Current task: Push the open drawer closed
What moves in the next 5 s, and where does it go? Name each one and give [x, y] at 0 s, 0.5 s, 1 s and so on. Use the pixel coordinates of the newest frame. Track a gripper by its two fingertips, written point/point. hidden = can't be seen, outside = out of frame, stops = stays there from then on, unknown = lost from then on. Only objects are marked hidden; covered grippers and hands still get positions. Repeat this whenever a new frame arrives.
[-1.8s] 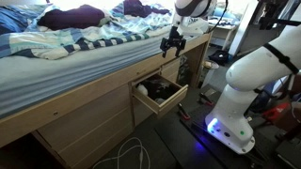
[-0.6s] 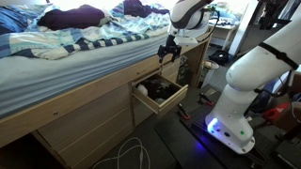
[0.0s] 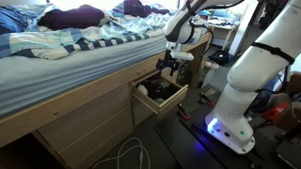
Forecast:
wooden drawer with clothes: [159, 94] [159, 94] [159, 94] [159, 94] [159, 94] [159, 94] [159, 94] [159, 94] [159, 93] [156, 92] [154, 90]
gripper: [170, 75]/[159, 75] [175, 86]/[163, 84] [176, 90]/[164, 87] [176, 92]/[167, 90] [177, 97]/[175, 97] [177, 101]/[177, 101] [175, 102]/[174, 102] [174, 102]/[174, 102] [172, 100]/[172, 100] [170, 99]/[170, 99] [165, 93]/[165, 93]

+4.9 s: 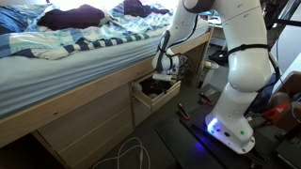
wooden drawer with clothes: [154, 90] [153, 90] [153, 89] [152, 89] [152, 89] [152, 89] [150, 87] [148, 86] stops
gripper: [166, 93]/[166, 93] [162, 92]/[162, 92] [165, 92]/[165, 92] [170, 93]/[170, 93] [167, 95]/[167, 95] [164, 97]/[164, 97] [161, 95]/[161, 95] [159, 94]/[159, 94] [157, 92]/[157, 92] [157, 93]/[157, 93] [158, 96]/[158, 96]

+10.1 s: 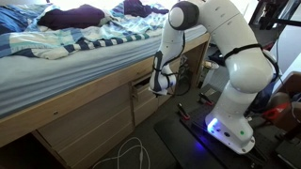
gripper: [157, 97]/[157, 97] [153, 92]/[153, 92] [151, 92]/[151, 91] [151, 93]/[151, 93] [148, 91]/[148, 91] [149, 93]/[149, 93] [155, 99]/[155, 99] [158, 100]/[158, 100] [160, 94]/[160, 94] [162, 84]/[162, 84] [164, 77]/[164, 77]

